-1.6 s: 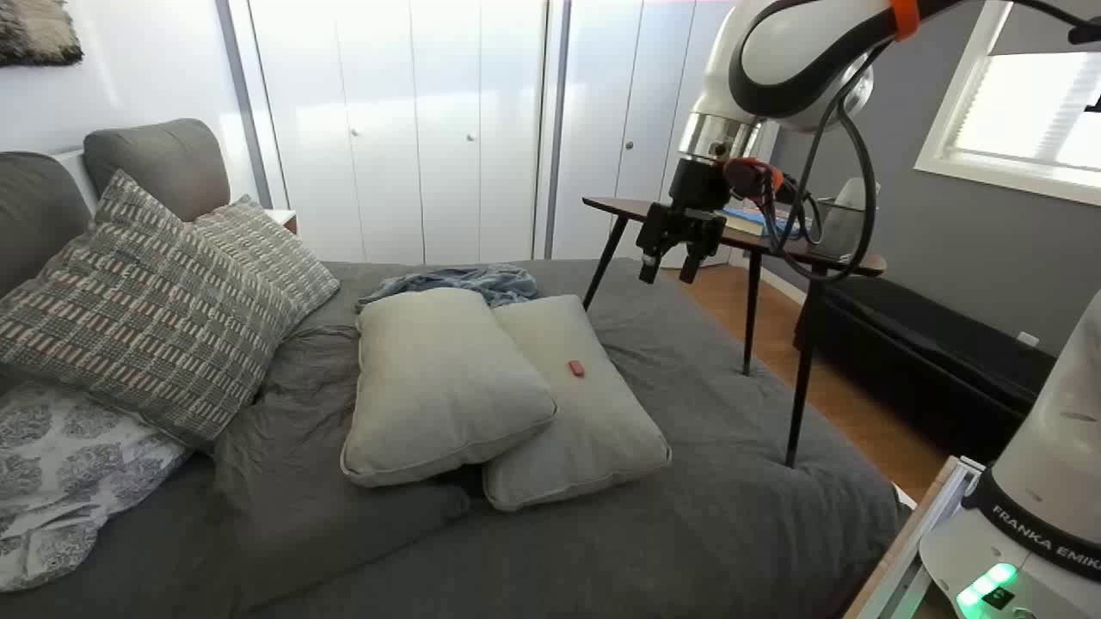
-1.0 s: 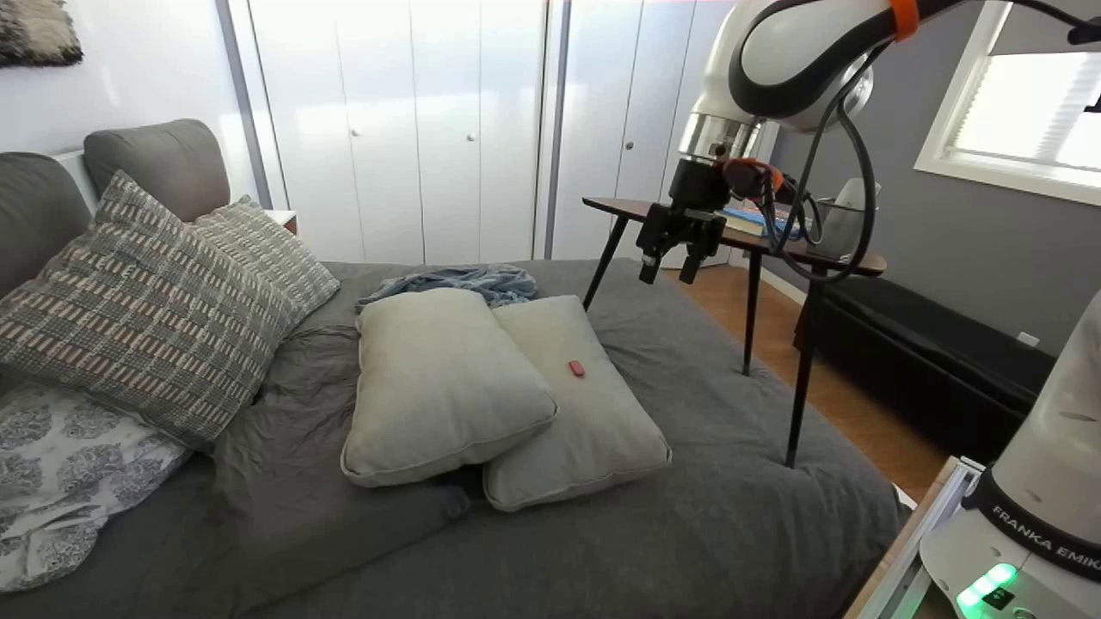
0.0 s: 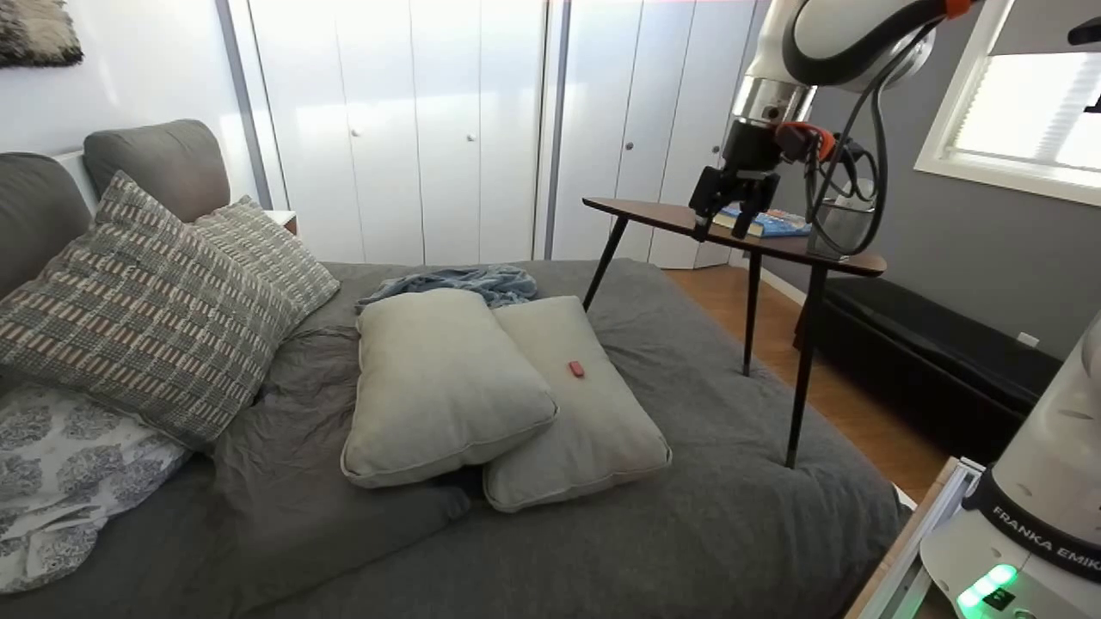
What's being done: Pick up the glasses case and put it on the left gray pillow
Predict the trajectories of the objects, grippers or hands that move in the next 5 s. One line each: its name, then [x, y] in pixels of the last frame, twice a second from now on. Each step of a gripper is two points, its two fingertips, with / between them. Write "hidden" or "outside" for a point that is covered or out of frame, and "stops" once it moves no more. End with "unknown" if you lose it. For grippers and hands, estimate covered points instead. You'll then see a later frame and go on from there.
gripper: [736, 236]/[699, 238] [804, 204]/[766, 213] [846, 196]/[810, 203] [842, 196]/[807, 204] [875, 167]/[844, 181] [910, 145]/[876, 157] [922, 150]/[885, 156] [925, 157]/[893, 164] [904, 166]/[878, 169] [882, 181]/[857, 181] [871, 192]/[854, 191]

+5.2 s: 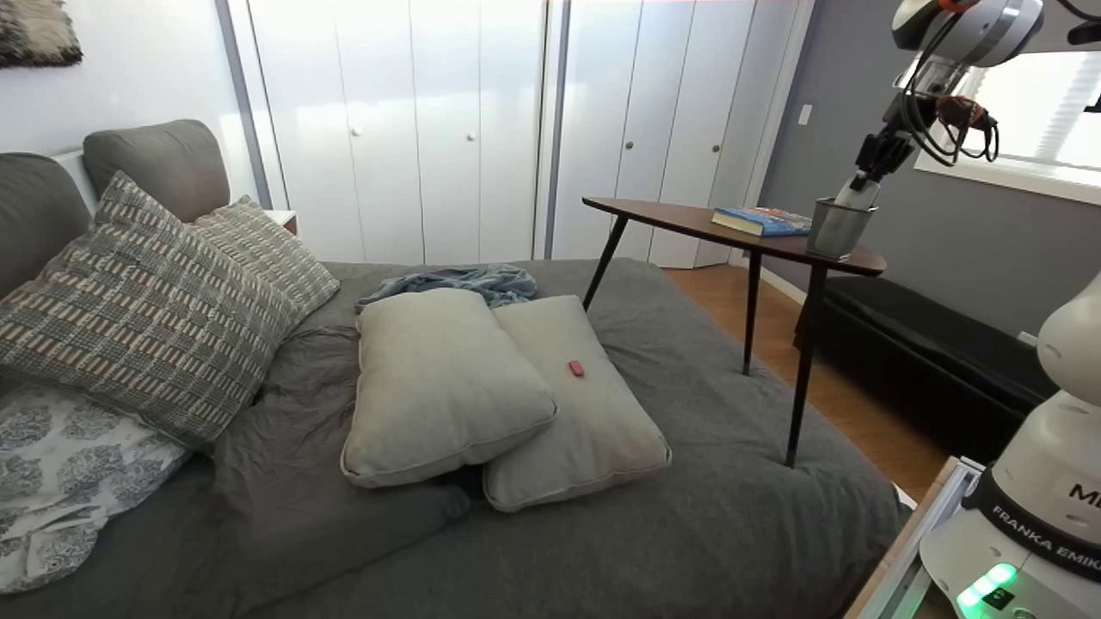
light gray glasses case: [845, 217] [843, 213] [855, 180] [847, 138] [822, 107] [788, 115] [755, 123] [716, 132] [676, 142] [635, 155] [568, 201]
gripper: [868, 191]/[856, 190] [866, 187]/[858, 186] [880, 153]/[872, 153] [889, 107]/[881, 106] [852, 78]/[846, 74] [847, 81]/[841, 77] [786, 94]/[782, 90] [703, 115]/[701, 112] [658, 118]/[657, 115] [654, 124]/[652, 121] [585, 175]/[580, 171]

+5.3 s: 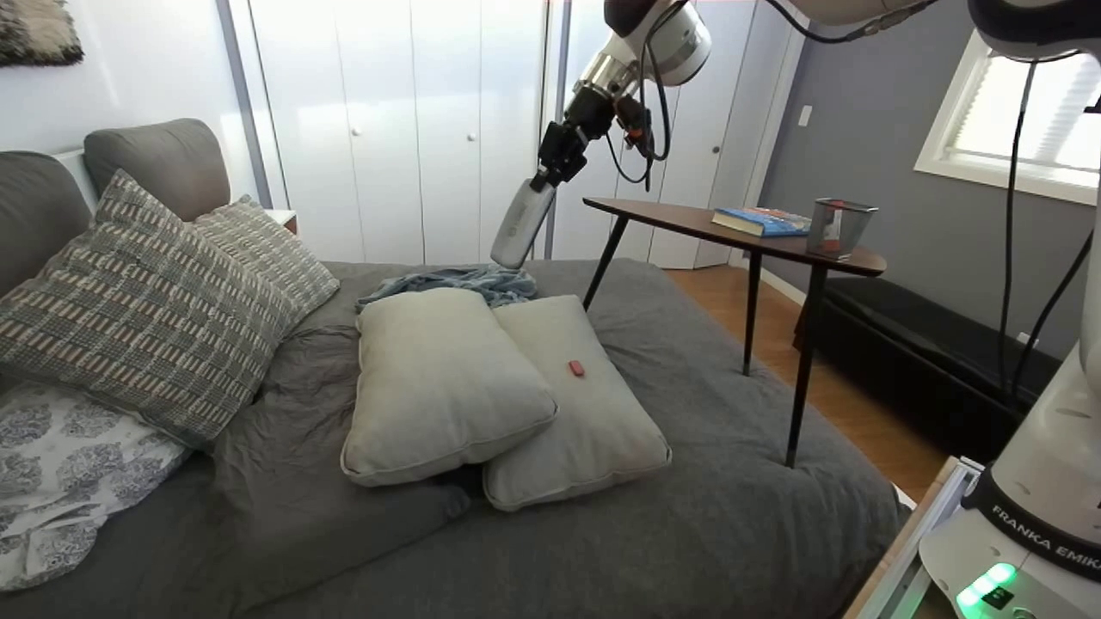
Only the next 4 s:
light gray glasses case: [523, 224] [487, 246] [485, 287] [487, 303] [490, 309] [478, 316] [461, 327] [457, 341] [458, 348]
gripper: [545, 195]/[538, 189] [512, 223]/[503, 213] [514, 272]/[505, 263] [515, 291]/[508, 282] [519, 297]/[514, 287] [506, 299]/[499, 289] [486, 313]/[478, 303] [487, 331]/[479, 320] [520, 343]/[500, 320]

